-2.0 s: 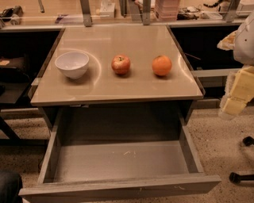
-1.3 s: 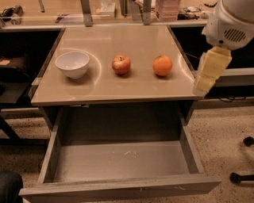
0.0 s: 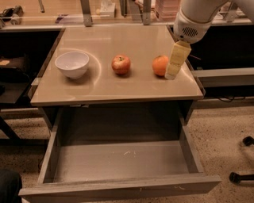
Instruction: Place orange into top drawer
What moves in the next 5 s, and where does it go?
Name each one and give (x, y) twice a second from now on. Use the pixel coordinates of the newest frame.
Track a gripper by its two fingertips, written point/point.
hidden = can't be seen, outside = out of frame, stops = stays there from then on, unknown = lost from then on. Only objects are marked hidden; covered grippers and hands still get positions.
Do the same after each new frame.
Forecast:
orange: (162, 65) (162, 65) (162, 65) (162, 65) (162, 65) (162, 65) (162, 65) (162, 65) (161, 67) (161, 67) (164, 70)
robot gripper with yellow fingers: (169, 78)/(169, 65) (173, 75)/(172, 61) (174, 74)/(174, 60) (170, 75)/(170, 61) (163, 81)/(164, 64) (160, 83)/(160, 66) (158, 83)/(159, 66) (158, 82)/(159, 66) (159, 78)/(159, 67) (159, 78)/(159, 67) (162, 82)/(162, 70)

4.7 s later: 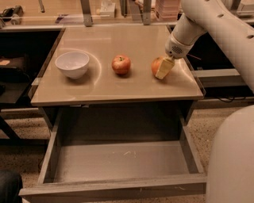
orange: (161, 67) (165, 72) (170, 77) (170, 83) (172, 100) (166, 118) (166, 119) (159, 130) (153, 136) (148, 141) (143, 142)
robot gripper with yellow fingers: (159, 78)/(159, 67) (164, 84)/(163, 72) (168, 91)/(167, 77) (169, 98)/(168, 83) (169, 116)/(169, 101) (164, 135)/(163, 119) (164, 136)/(163, 120) (156, 146)/(155, 132) (150, 151)/(150, 137) (145, 155)/(144, 142) (140, 155)/(140, 143)

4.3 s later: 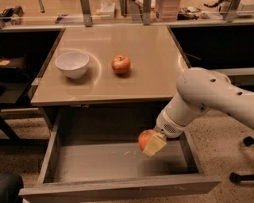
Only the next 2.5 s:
orange: (150, 140) (145, 142) (140, 143) (136, 146) (135, 150) (135, 150)
robot gripper with yellow fingers: (147, 155)/(146, 141) (142, 155)/(141, 142) (137, 156)/(137, 144) (133, 158)/(132, 146) (131, 162)/(130, 150) (131, 162)/(130, 150)

